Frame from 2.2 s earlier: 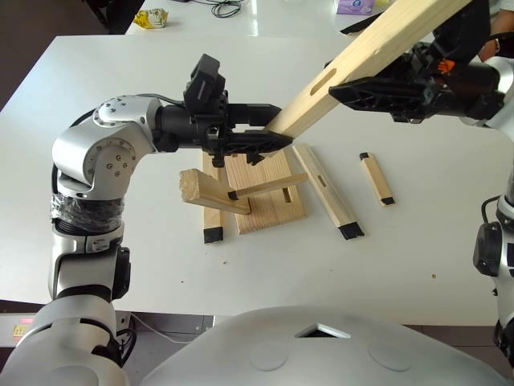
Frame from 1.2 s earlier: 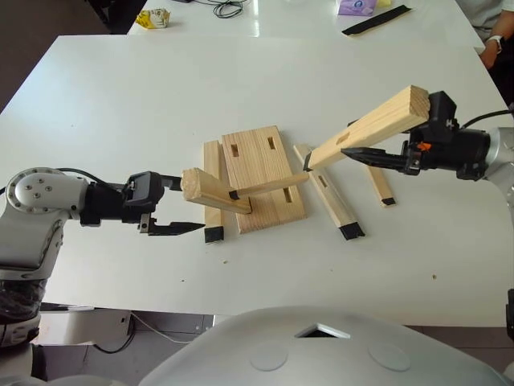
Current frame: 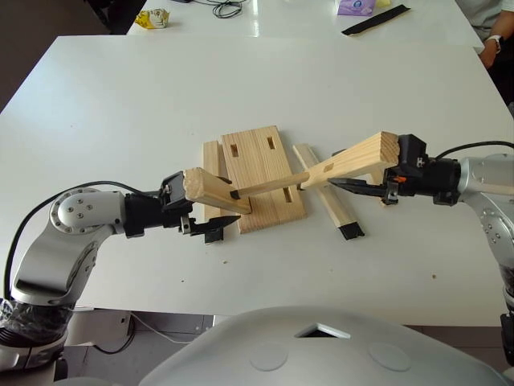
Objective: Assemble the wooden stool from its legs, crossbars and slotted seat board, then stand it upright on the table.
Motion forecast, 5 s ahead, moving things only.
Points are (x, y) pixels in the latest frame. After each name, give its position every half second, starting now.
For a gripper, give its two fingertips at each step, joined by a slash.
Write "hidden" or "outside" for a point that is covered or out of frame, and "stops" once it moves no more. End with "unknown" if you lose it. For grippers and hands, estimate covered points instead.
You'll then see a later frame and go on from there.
slotted wooden seat board: (261, 178) (261, 178) (261, 178) (261, 176) (259, 175) (260, 183) (261, 189) (263, 190) (265, 188) (264, 183) (260, 181)
wooden stool leg: (344, 165) (338, 170) (333, 177) (333, 173) (332, 165) (335, 177) (338, 186) (343, 182) (352, 177) (359, 173) (347, 193)
wooden stool leg: (218, 194) (218, 193) (217, 191) (226, 191) (233, 189) (228, 199) (226, 208) (229, 209) (232, 209) (225, 196) (214, 190)
short wooden crossbar: (270, 186) (269, 185) (268, 183) (275, 180) (278, 174) (277, 185) (277, 195) (281, 194) (284, 194) (275, 188) (266, 189)
left gripper: (232, 182)/(241, 216) (230, 179)/(238, 213) (229, 176)/(236, 210) (229, 182)/(243, 220) (225, 193)/(239, 228) (232, 192)/(242, 227) (240, 192)/(245, 227) (246, 193)/(252, 230) (245, 191)/(250, 227) (234, 183)/(242, 216) (229, 178)/(236, 211)
right gripper: (332, 154)/(327, 179) (325, 161)/(321, 186) (318, 167)/(316, 192) (319, 164)/(317, 190) (318, 155)/(316, 180) (319, 168)/(320, 194) (321, 177)/(324, 204) (326, 174)/(327, 200) (335, 169)/(335, 195) (343, 164)/(342, 190) (332, 184)/(331, 211)

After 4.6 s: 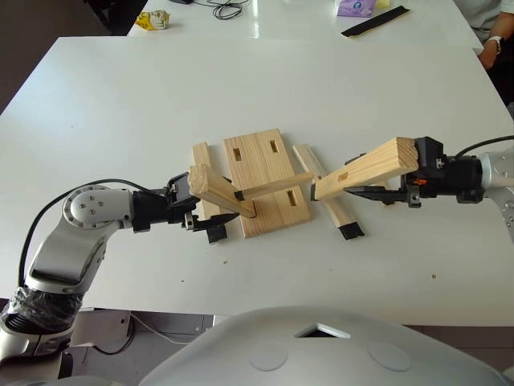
wooden stool leg: (360, 172) (344, 199) (343, 186) (337, 173) (331, 173) (324, 175) (339, 177) (349, 178) (351, 159) (341, 170) (330, 180)
wooden stool leg: (223, 194) (211, 189) (213, 189) (215, 188) (213, 189) (210, 187) (209, 189) (209, 185) (209, 185) (207, 187) (205, 189)
short wooden crossbar: (274, 187) (264, 190) (266, 189) (268, 188) (267, 189) (264, 189) (263, 190) stops
left gripper: (232, 182)/(240, 214) (228, 177)/(234, 210) (230, 179)/(235, 213) (234, 183)/(238, 217) (230, 182)/(234, 215) (229, 179)/(234, 212) (227, 179)/(232, 211) (226, 175)/(231, 207) (226, 175)/(230, 207) (220, 179)/(224, 213) (213, 183)/(218, 218)
right gripper: (345, 163)/(343, 189) (329, 190)/(328, 216) (328, 177)/(327, 203) (323, 166)/(321, 191) (318, 166)/(316, 191) (311, 167)/(310, 193) (328, 167)/(325, 191) (337, 168)/(334, 191) (336, 150)/(332, 177) (325, 161)/(322, 187) (315, 171)/(313, 197)

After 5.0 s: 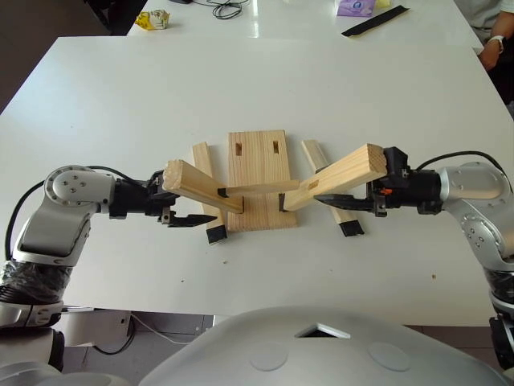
wooden stool leg: (330, 180) (328, 180) (326, 179) (324, 178) (322, 178) (319, 177) (318, 177) (319, 178) (310, 179) (304, 177) (302, 176)
left gripper: (213, 183)/(218, 218) (216, 185)/(222, 219) (220, 187)/(225, 220) (221, 189)/(226, 222) stops
right gripper: (315, 171)/(313, 197) (313, 171)/(312, 197) (311, 170)/(311, 197) (310, 169)/(311, 195) (307, 170)/(308, 195) (304, 169)/(306, 194) (303, 169)/(305, 194) (303, 171)/(306, 196) (294, 174)/(298, 198) (289, 173)/(293, 196) (288, 171)/(291, 195)

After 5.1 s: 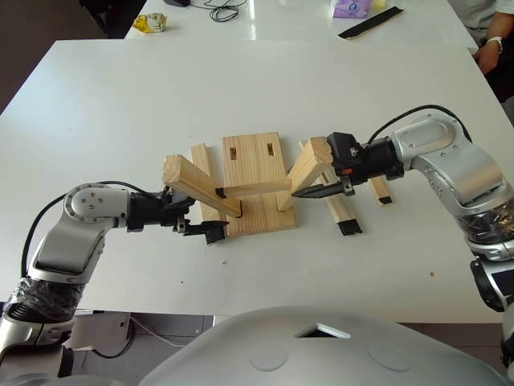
slotted wooden seat board: (256, 183) (254, 183) (260, 198) (266, 209) (271, 182) (272, 176) stops
wooden stool leg: (302, 176) (299, 180) (294, 215) (290, 243) (303, 194) (305, 183) stops
wooden stool leg: (202, 189) (198, 190) (193, 196) (190, 200) (208, 169) (211, 163) stops
short wooden crossbar: (257, 188) (253, 191) (248, 209) (244, 224) (258, 188) (260, 180) stops
left gripper: (221, 191)/(229, 222) (217, 195)/(224, 225) (210, 191)/(214, 222) (203, 182)/(201, 216) (205, 177)/(211, 208) (203, 171)/(212, 203) (184, 156)/(195, 188) (186, 153)/(200, 185) (195, 162)/(211, 191) (205, 176)/(221, 203) (210, 193)/(223, 219)
right gripper: (288, 171)/(292, 195) (284, 176)/(286, 199) (288, 176)/(285, 203) (292, 179)/(286, 207) (295, 140)/(288, 169) (336, 83)/(317, 109) (338, 14)/(313, 37) (299, 51)/(277, 76) (310, 95)/(289, 115) (344, 126)/(324, 138) (328, 150)/(313, 171)

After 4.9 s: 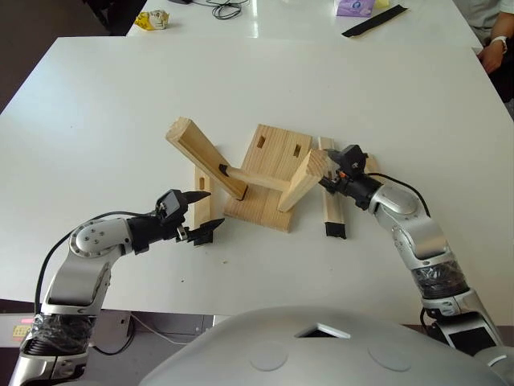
slotted wooden seat board: (271, 176) (271, 176) (271, 176) (271, 176) (274, 175) (279, 174) (284, 170) (287, 168) (287, 169) (286, 170) (283, 179)
wooden stool leg: (301, 182) (301, 182) (301, 182) (301, 182) (308, 180) (320, 177) (343, 156) (358, 138) (357, 139) (353, 146) (350, 146)
wooden stool leg: (208, 161) (208, 161) (208, 161) (208, 161) (214, 162) (224, 164) (256, 167) (284, 170) (283, 172) (270, 175) (285, 191)
short wooden crossbar: (258, 179) (258, 179) (258, 179) (258, 179) (264, 178) (274, 177) (301, 168) (322, 160) (321, 161) (312, 167) (317, 170)
wooden stool leg: (203, 193) (205, 192) (200, 186) (193, 178) stops
wooden stool leg: (331, 187) (354, 185) (367, 186) (377, 186) (381, 187) stops
short wooden crossbar: (377, 179) hidden hidden (394, 179) stops
left gripper: (211, 193)/(225, 219) (205, 194)/(218, 219) (199, 186)/(212, 210) (193, 175)/(207, 199) (208, 178)/(223, 203) (238, 190)/(252, 217) (262, 193)/(271, 224) (282, 195)/(288, 228) (270, 169)/(277, 201) (241, 125)/(251, 154) (241, 140)/(248, 169)
right gripper: (324, 150)/(309, 171) (347, 150)/(330, 169) (362, 143)/(343, 161) (375, 136)/(353, 153) (360, 157)/(342, 177) (326, 199)/(317, 224) (336, 173)/(325, 195) (347, 157)/(332, 177) (348, 158)/(334, 179) (345, 165)/(335, 190) (340, 180)/(331, 205)

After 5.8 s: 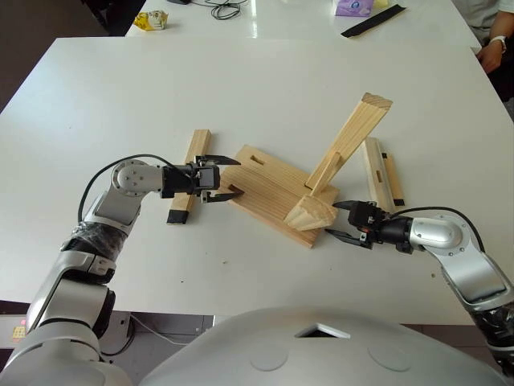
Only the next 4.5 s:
slotted wooden seat board: (278, 194) (269, 191) (264, 189) (265, 190) (268, 193) stops
wooden stool leg: (345, 146) (317, 122) (307, 115) (301, 113) (292, 109) (276, 107) (262, 106) stops
wooden stool leg: (308, 216) (327, 191) (327, 180) (330, 174) (340, 160) (341, 145) (334, 134) stops
short wooden crossbar: (325, 175) (316, 158) (310, 151) (309, 148) (311, 141) (305, 134) (296, 129) stops
left gripper: (241, 164)/(243, 193) (250, 178)/(254, 208) (250, 153)/(258, 183) (230, 121)/(240, 148) (235, 139)/(241, 165) (241, 155)/(248, 182) (245, 163)/(257, 189) (220, 153)/(236, 176) (210, 162)/(224, 187) (218, 161)/(226, 191)
right gripper: (332, 205)/(324, 229) (347, 163)/(332, 181) (351, 149)/(335, 170) (339, 184)/(327, 208) (328, 190)/(318, 212) (324, 182)/(312, 201) (326, 165)/(312, 182) (340, 169)/(325, 188) (358, 167)/(342, 188) (361, 162)/(345, 184)

